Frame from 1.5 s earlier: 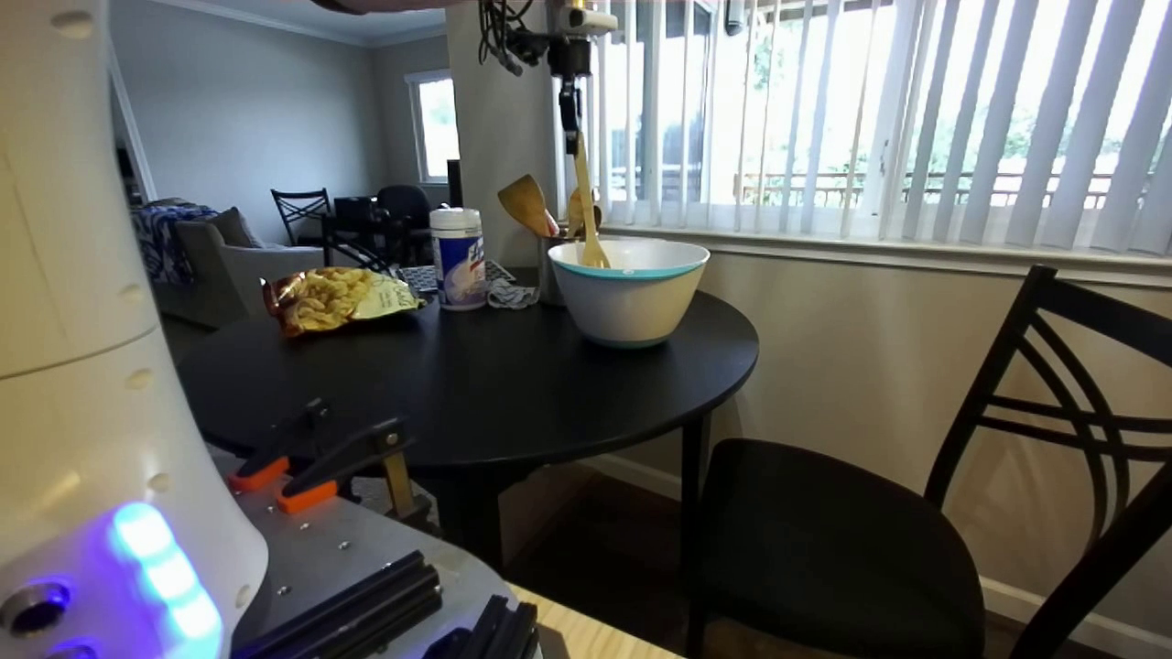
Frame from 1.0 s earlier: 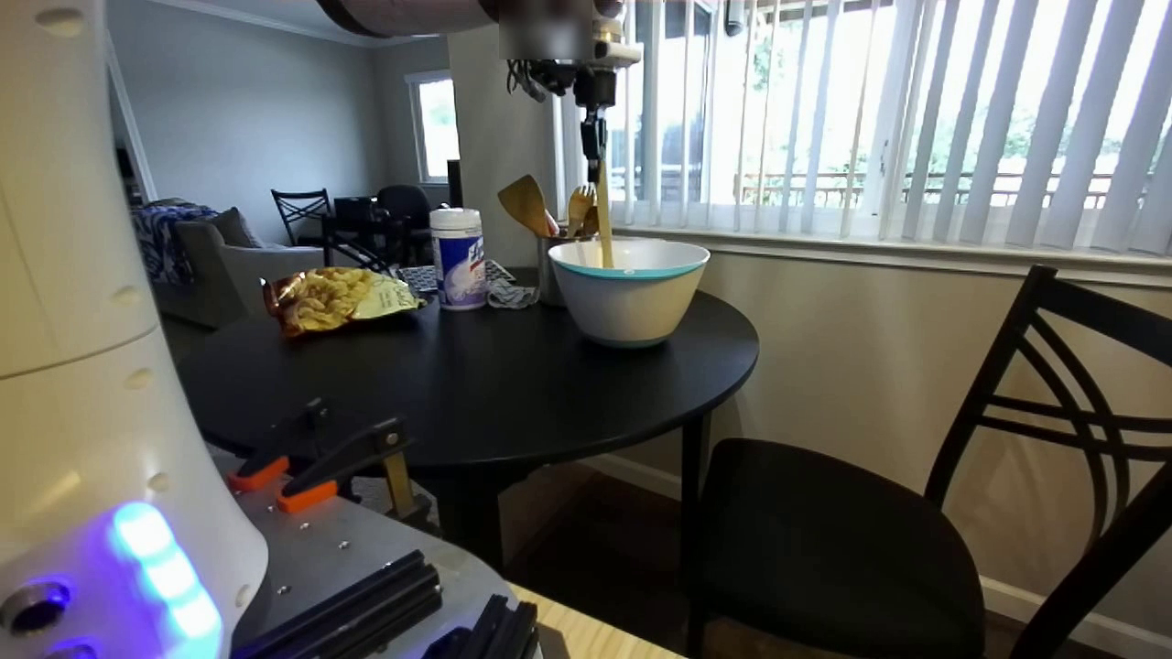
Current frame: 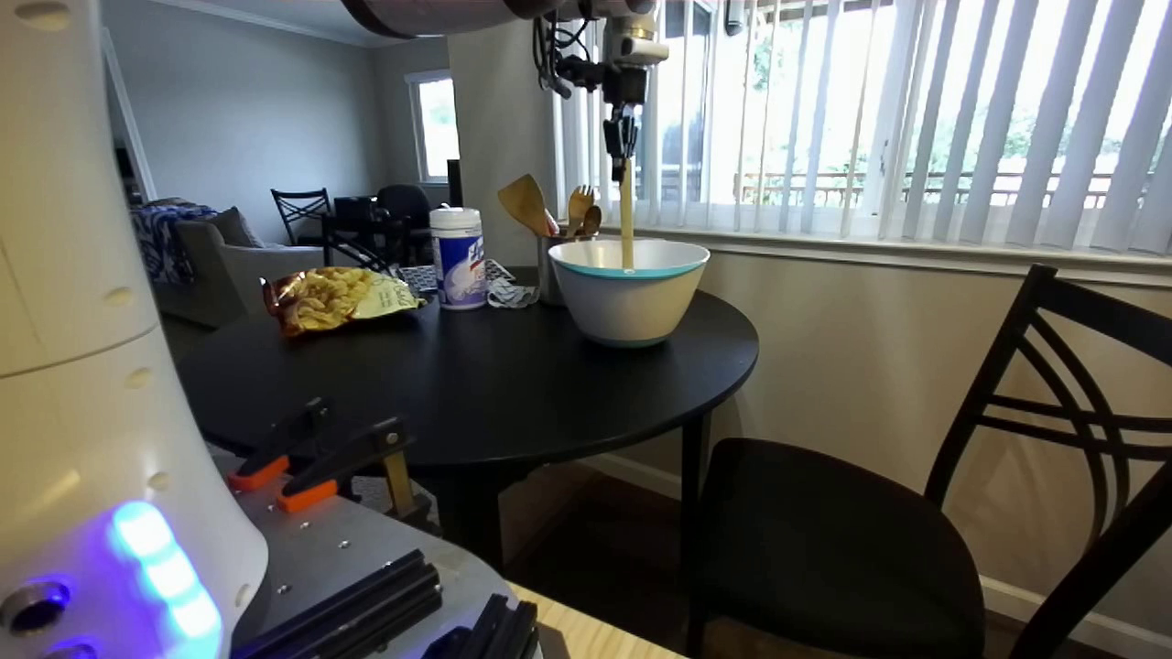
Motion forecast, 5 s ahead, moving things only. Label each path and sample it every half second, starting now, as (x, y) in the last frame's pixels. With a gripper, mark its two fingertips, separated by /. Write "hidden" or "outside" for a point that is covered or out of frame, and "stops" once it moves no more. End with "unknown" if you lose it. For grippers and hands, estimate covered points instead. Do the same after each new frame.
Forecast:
wooden spoon: (628, 236) (606, 238) (583, 240) (563, 242) (574, 246) (604, 246) (624, 243) (611, 239) (592, 236) (595, 236) (611, 237)
gripper: (619, 182)/(621, 182) (598, 183)/(600, 183) (558, 180)/(559, 180) (534, 185)/(535, 185) (547, 193)/(548, 194) (592, 188)/(594, 189) (616, 189)/(619, 190) (601, 183)/(603, 183) (570, 179)/(572, 179) (577, 180)/(580, 181) (599, 181)/(603, 182)

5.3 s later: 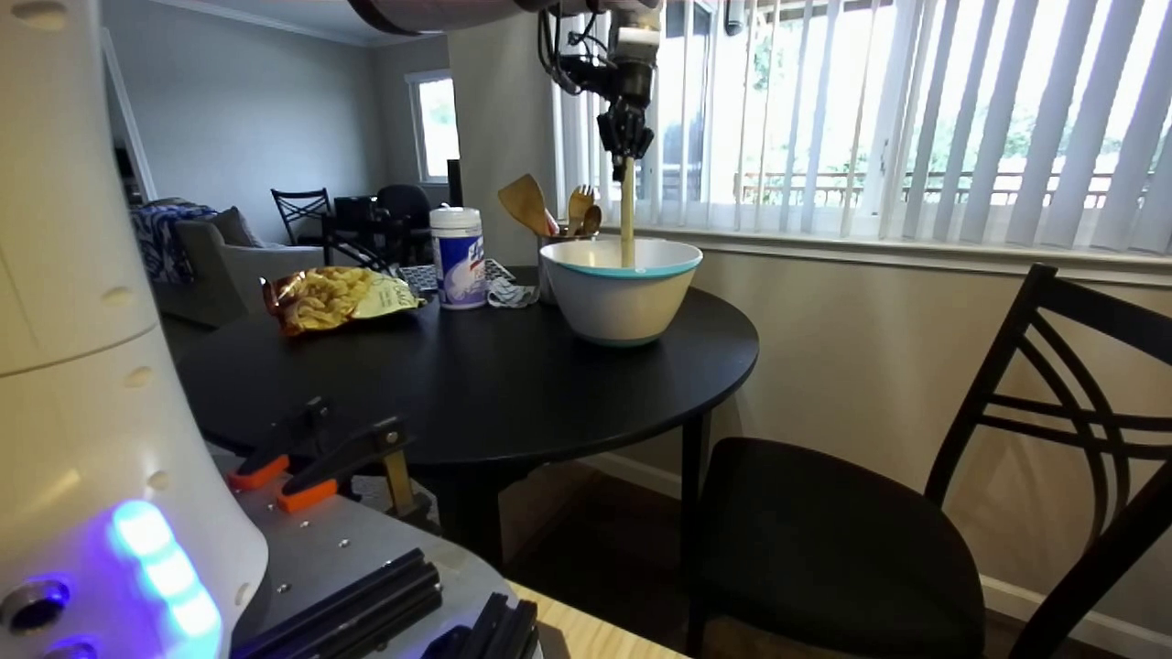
wooden spoon: (628, 238) (642, 238) (632, 236) (610, 234) (588, 236) (588, 238) (600, 239) (627, 237) (641, 235) (622, 233) (611, 235)
gripper: (619, 182)/(624, 183) (639, 183)/(643, 184) (623, 180)/(627, 181) (592, 180)/(595, 179) (565, 183)/(568, 182) (558, 185)/(562, 186) (595, 182)/(599, 182) (631, 180)/(635, 180) (633, 180)/(638, 180) (609, 174)/(613, 173) (593, 172)/(598, 172)

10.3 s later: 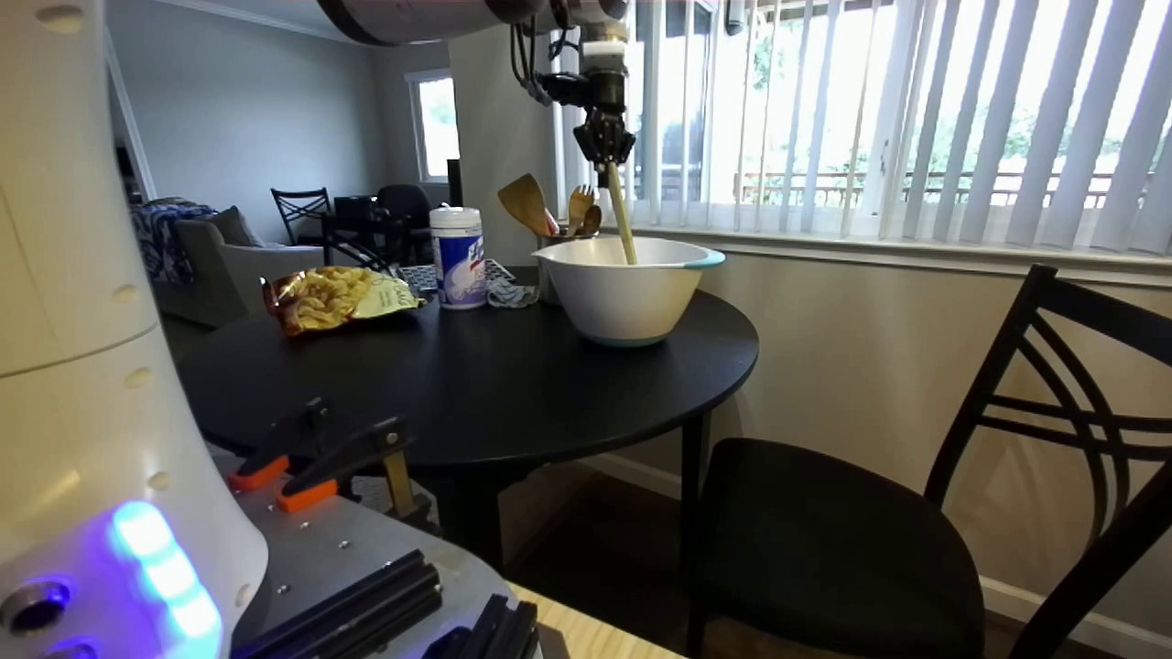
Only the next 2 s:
wooden spoon: (626, 242) (634, 232) (641, 221) (612, 236) (590, 287)
gripper: (605, 189)/(610, 189) (611, 179)/(614, 179) (608, 173)/(612, 172) (593, 179)/(597, 178) (574, 179)/(592, 178)

